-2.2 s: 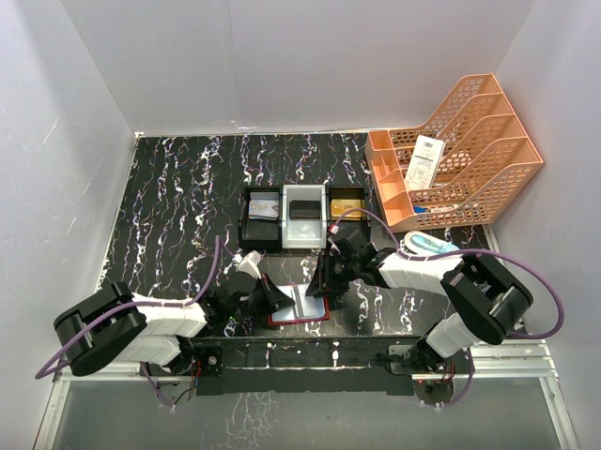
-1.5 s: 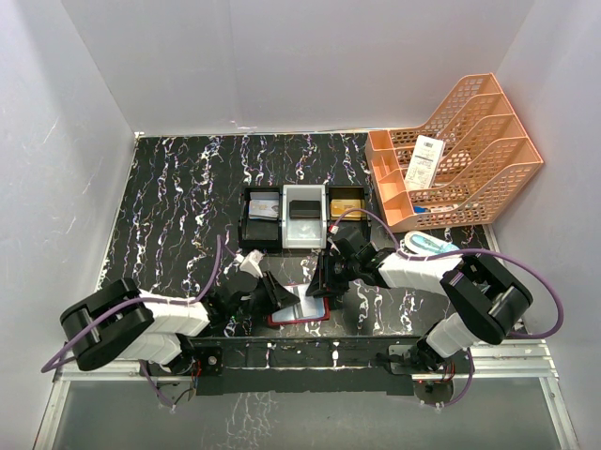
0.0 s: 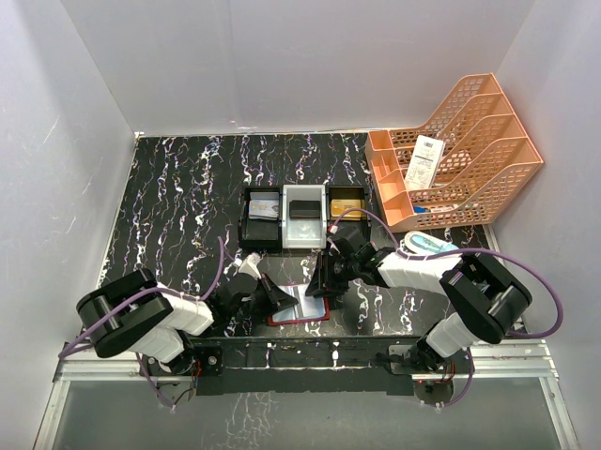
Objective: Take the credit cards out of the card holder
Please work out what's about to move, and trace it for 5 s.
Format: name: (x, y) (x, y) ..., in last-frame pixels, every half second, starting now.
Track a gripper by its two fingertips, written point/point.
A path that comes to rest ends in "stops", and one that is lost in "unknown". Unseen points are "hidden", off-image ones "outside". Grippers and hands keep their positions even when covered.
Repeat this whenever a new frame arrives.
robot's left gripper: (297, 301)/(298, 301) (292, 302)/(294, 301) (288, 304)/(289, 303) (282, 305)/(287, 303) (288, 305)/(290, 304) (286, 306)/(288, 305) (285, 306)/(290, 304) (293, 304)/(299, 302) (296, 304)/(297, 304) (290, 306)/(291, 305) (288, 307)/(289, 307)

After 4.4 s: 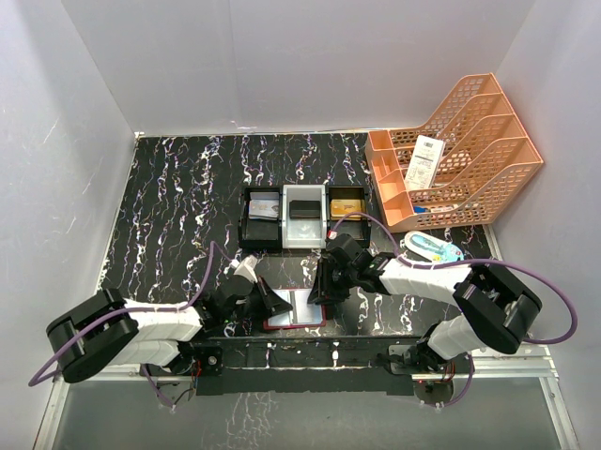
white card with black stripe: (301, 307) (299, 308) (295, 309) (291, 309) (288, 309) (282, 310) (276, 310) (278, 309) (278, 309) (277, 308) (263, 282)
robot's left gripper: (290, 306)/(291, 305) (288, 307)/(289, 307) (284, 308)/(285, 307) (281, 308)/(282, 308) (276, 308)/(277, 308) (272, 309)/(273, 308) (266, 309)/(267, 308) (269, 308)/(270, 307) (272, 309)/(275, 308) (276, 309)/(277, 309) (263, 290)/(264, 290)
robot's right gripper: (309, 300)/(316, 301) (299, 297)/(307, 298) (299, 297)/(306, 298) (299, 298)/(305, 298) (299, 298)/(304, 298) (300, 297)/(305, 298) (300, 296)/(308, 296) (281, 301)/(290, 302) (280, 304)/(289, 306) (280, 304)/(289, 305) (278, 292)/(294, 293)

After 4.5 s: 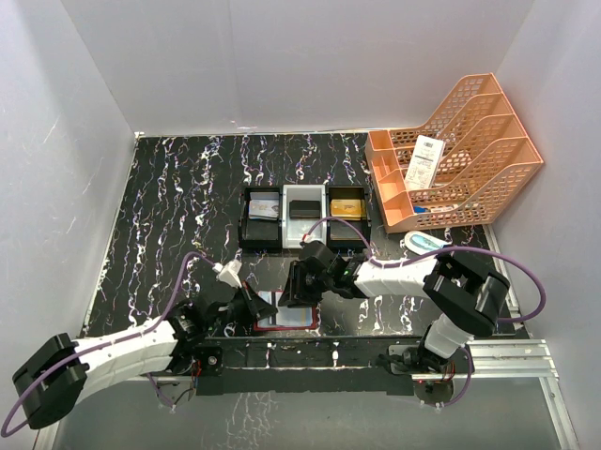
white card with black stripe: (277, 308) (263, 282) (251, 253) (256, 228) (261, 225) (265, 211) (268, 196) (271, 188) hidden hidden hidden
robot's left gripper: (276, 309)/(277, 309) (263, 291)/(264, 290) (246, 252)/(247, 252) (253, 229)/(254, 228) (256, 230)/(257, 229) (257, 230)/(257, 230) (237, 240)/(251, 225) (195, 266)/(221, 246) (178, 259)/(208, 242) (166, 260)/(196, 240) (166, 260)/(196, 240)
robot's right gripper: (280, 304)/(289, 305) (278, 292)/(294, 294) (299, 234)/(317, 241) (281, 224)/(293, 230) (265, 231)/(269, 234) (261, 230)/(262, 231) (263, 220)/(264, 220) (269, 202)/(271, 201) (257, 204)/(258, 203) (264, 205)/(265, 203) (264, 205)/(265, 203)

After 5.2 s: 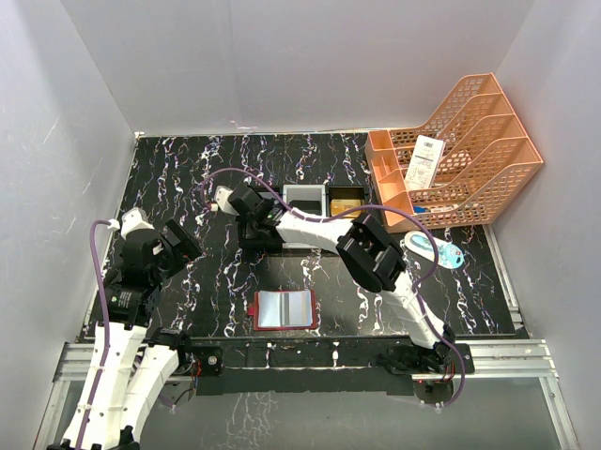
robot's left gripper: (166, 260)/(196, 240) (166, 259)/(196, 240) (167, 259)/(197, 239) (168, 258)/(198, 239) (195, 255)/(222, 241) (255, 272)/(272, 264) (262, 296)/(278, 291) (258, 309)/(267, 307) (260, 316)/(263, 315) stops
robot's right gripper: (264, 205)/(265, 202) (265, 209)/(267, 204) (266, 211)/(268, 203) (258, 213)/(264, 199) (278, 213)/(307, 201) (297, 287)/(312, 291) (291, 300)/(302, 304) (294, 304)/(304, 308) (289, 303)/(298, 306) (292, 299)/(305, 302) (292, 305)/(302, 307)

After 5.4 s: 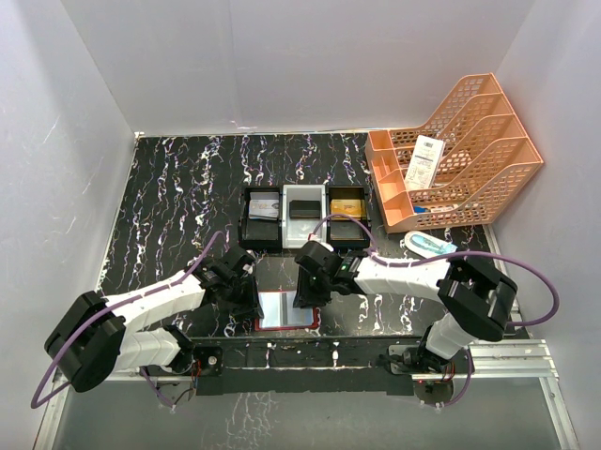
robot's left gripper: (261, 316)/(263, 316) (262, 316)/(263, 316) (262, 316)/(263, 316) (262, 316)/(263, 315) (256, 311)/(260, 310) (247, 299)/(261, 295) (266, 298)/(274, 296) (261, 315)/(265, 314) (262, 316)/(264, 316) (261, 316)/(264, 316) (265, 298)/(272, 296)
robot's right gripper: (294, 305)/(300, 306) (289, 304)/(296, 304) (287, 306)/(296, 306) (270, 302)/(278, 302) (265, 307)/(275, 308) (272, 299)/(283, 301) (274, 302)/(283, 304) stops

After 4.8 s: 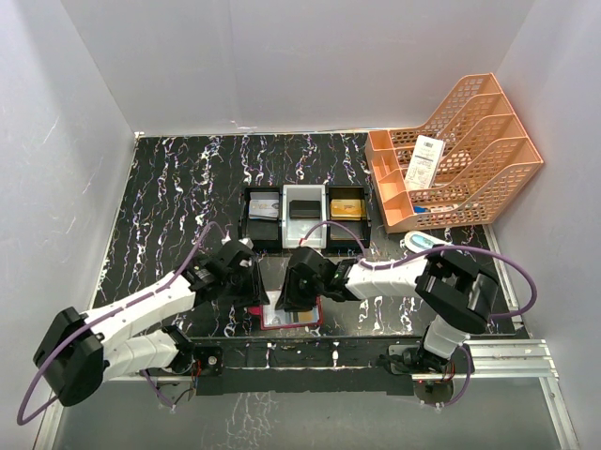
silver printed card: (276, 309) (276, 309) (277, 309) (278, 310) (280, 311) (281, 312) (284, 312) (296, 311) stops
robot's left gripper: (259, 304)/(268, 302) (265, 306)/(269, 305) (265, 310)/(268, 309) (266, 310)/(268, 310) (267, 310)/(268, 310) (269, 310)/(270, 310) (272, 310)/(273, 310) (272, 310)/(273, 310) (279, 295)/(286, 294) (282, 312)/(284, 311) (284, 312)/(286, 312)
robot's right gripper: (277, 307)/(285, 309) (277, 302)/(286, 305) (280, 303)/(290, 305) (280, 307)/(286, 309) (282, 310)/(284, 311) (283, 311)/(285, 312) (287, 310)/(288, 311) (300, 307)/(301, 308) (301, 305)/(302, 305) stops

